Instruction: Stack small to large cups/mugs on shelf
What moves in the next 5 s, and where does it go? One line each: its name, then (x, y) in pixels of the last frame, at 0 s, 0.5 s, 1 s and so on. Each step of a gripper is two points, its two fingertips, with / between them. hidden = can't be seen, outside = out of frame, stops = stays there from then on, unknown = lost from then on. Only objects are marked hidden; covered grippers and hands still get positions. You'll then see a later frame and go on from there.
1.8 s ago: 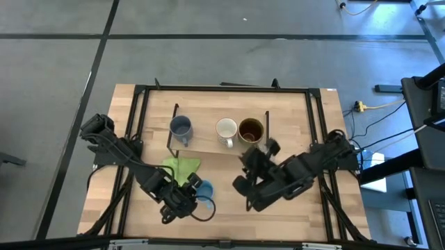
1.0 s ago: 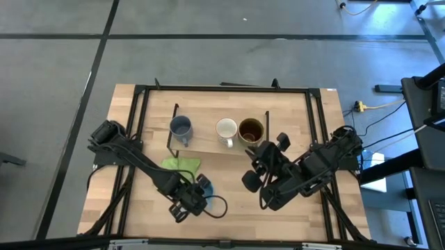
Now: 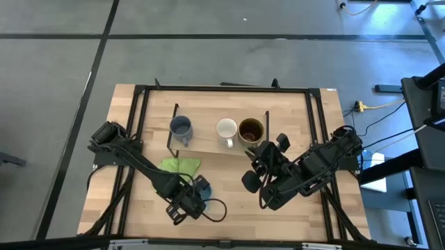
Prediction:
light blue mug: (202, 193) (200, 178) (198, 164) (196, 149) (200, 143) (203, 136) (206, 132) stops
robot's left gripper: (195, 199)/(195, 200) (193, 192)/(193, 193) (194, 171)/(193, 171) (190, 160)/(189, 160) (194, 152)/(194, 152) (197, 141)/(197, 142) (197, 140)/(197, 141) stops
robot's right gripper: (246, 152)/(248, 150) (246, 152)/(248, 149) (246, 150)/(248, 147) (246, 146)/(248, 143) (246, 145)/(248, 143) (245, 146)/(248, 144) (246, 147)/(248, 144) (246, 147)/(248, 144) (248, 144)/(250, 141) stops

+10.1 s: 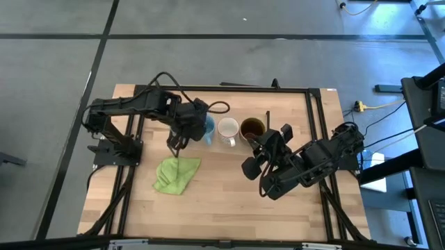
robot's left gripper: (200, 128)/(198, 132) (199, 152)/(197, 156) (159, 136)/(157, 141) (144, 150)/(140, 155) (115, 182)/(109, 186) (132, 145)/(129, 150) (124, 121)/(121, 126) (147, 148)/(144, 153) (139, 163)/(136, 167) (163, 149)/(160, 153) (166, 156)/(163, 159)
robot's right gripper: (247, 139)/(250, 137) (258, 120)/(261, 118) (293, 114)/(294, 111) (339, 175)/(334, 169) (303, 201)/(299, 196) (302, 173)/(299, 170) (304, 166)/(301, 162) (307, 166)/(305, 163) (307, 166)/(305, 163) (300, 157)/(299, 154) (292, 164)/(291, 160)

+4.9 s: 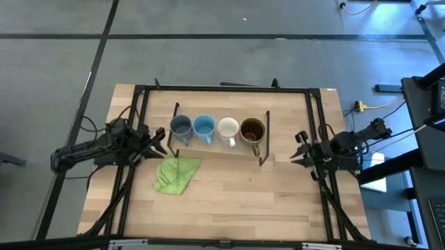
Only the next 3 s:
robot's right gripper: (290, 159)/(289, 156) (285, 165)/(283, 162) (287, 171)/(285, 168) stops

